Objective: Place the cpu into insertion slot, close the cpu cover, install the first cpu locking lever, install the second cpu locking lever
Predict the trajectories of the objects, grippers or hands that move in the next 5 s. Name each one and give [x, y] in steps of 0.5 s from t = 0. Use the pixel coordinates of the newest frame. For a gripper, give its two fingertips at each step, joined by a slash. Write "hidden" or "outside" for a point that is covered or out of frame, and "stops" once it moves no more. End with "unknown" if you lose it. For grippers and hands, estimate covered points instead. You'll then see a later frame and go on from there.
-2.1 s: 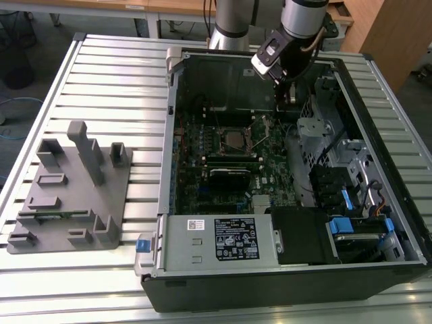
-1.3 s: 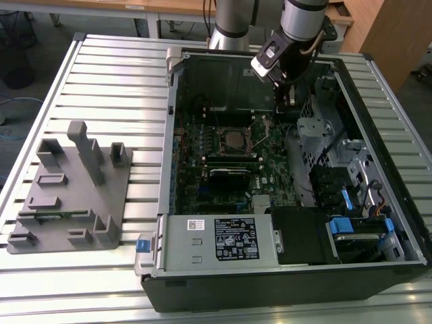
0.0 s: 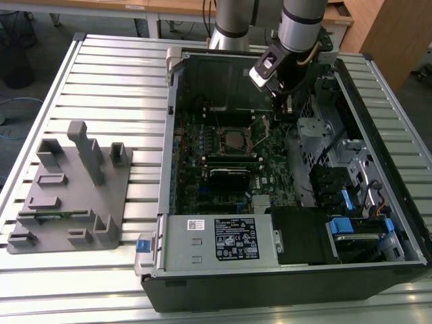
metal CPU socket cover: [257, 133] [257, 133] [256, 132] [255, 132] [251, 130] [248, 130] [242, 134] [234, 140] stops
black robot gripper: [275, 126]/[275, 123] [275, 127]/[274, 124] [272, 127]/[271, 124] [267, 128]/[267, 125] [262, 128]/[261, 125] [256, 128]/[255, 125] [252, 128]/[252, 125] stops

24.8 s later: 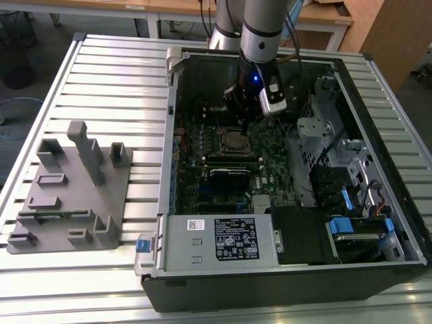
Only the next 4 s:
black robot gripper: [245, 135]/[242, 135] [245, 135]/[243, 135] [245, 135]/[242, 136] [242, 136]/[240, 137] [239, 137]/[237, 138] [236, 138]/[233, 139] [232, 139]/[229, 139] [229, 139]/[226, 140] [227, 139]/[225, 140]

